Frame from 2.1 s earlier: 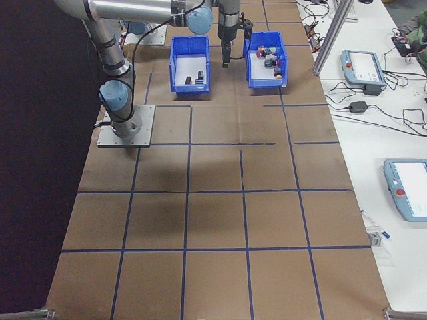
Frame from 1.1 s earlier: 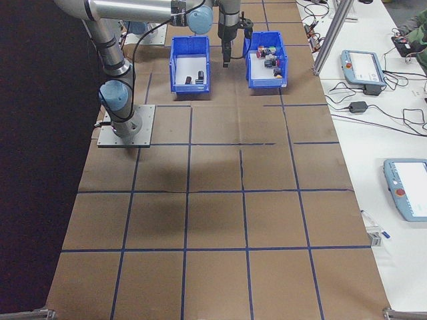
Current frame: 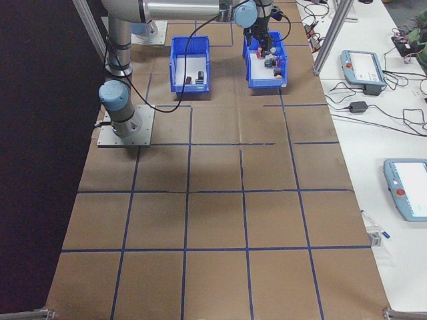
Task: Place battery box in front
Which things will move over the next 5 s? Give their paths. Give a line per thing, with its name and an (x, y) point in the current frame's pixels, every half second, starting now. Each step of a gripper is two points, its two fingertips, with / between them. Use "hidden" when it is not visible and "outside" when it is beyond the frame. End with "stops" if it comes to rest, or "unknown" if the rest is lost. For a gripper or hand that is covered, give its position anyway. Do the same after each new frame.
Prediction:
blue bin with black batteries: (190, 65) (190, 65) (190, 65) (190, 65) (190, 65) (190, 65) (190, 65) (191, 63) (199, 55) (208, 46) (217, 40)
blue bin with colored push buttons: (266, 60) (266, 60) (266, 60) (266, 60) (266, 60) (267, 60) (271, 60) (273, 62) (271, 79) (268, 96) (265, 111)
robot's left gripper: outside/(206, 3) (181, 8)/(195, 12) (167, 22)/(182, 25) (161, 36)/(177, 37) (162, 43)/(178, 44) (166, 52)/(180, 52) (170, 58)/(177, 58) (174, 59)/(174, 59) (176, 56)/(176, 56) (188, 41)/(188, 41) (203, 32)/(203, 32)
robot's right gripper: (249, 47)/(261, 57) (248, 35)/(265, 39) (240, 36)/(257, 36) (239, 44)/(255, 42) (245, 54)/(254, 53) (249, 53)/(250, 53) (251, 48)/(251, 48) (257, 52)/(258, 52) (262, 69)/(262, 69) (256, 88)/(257, 88) (242, 98)/(243, 98)

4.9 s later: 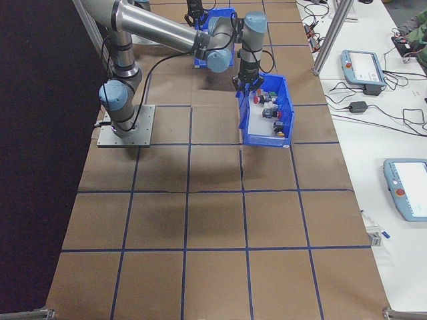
blue bin with black batteries: (215, 39) (236, 46) (257, 53) (262, 58) (264, 61) stops
blue bin with colored push buttons: (266, 111) (256, 113) (245, 116) (236, 115) (228, 113) (218, 106) (211, 95) (210, 85) (209, 75) stops
robot's left gripper: (201, 33)/(201, 33) (224, 35)/(224, 35) (241, 46)/(242, 46) (243, 52)/(255, 51) (245, 50)/(258, 48) (243, 33)/(257, 34) (229, 6)/(241, 13) outside outside outside outside
robot's right gripper: (245, 97)/(245, 97) (229, 101)/(230, 101) (221, 103)/(222, 103) (219, 104)/(220, 104) (210, 102)/(211, 102) (197, 95)/(198, 95) (192, 84)/(193, 84) (193, 74)/(194, 73) (192, 65)/(193, 65) (183, 62)/(199, 61) (183, 60)/(199, 59)

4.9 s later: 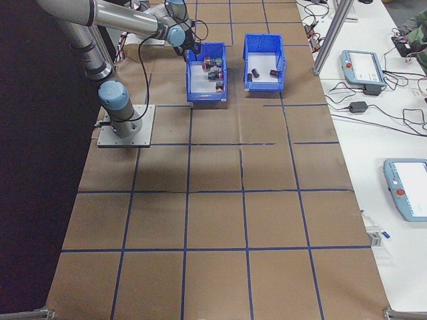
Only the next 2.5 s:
robot's right gripper: (183, 61)/(199, 60) (184, 55)/(201, 54) (199, 54)/(216, 58) (217, 50)/(225, 60) (226, 50)/(227, 62) (229, 51)/(228, 64)

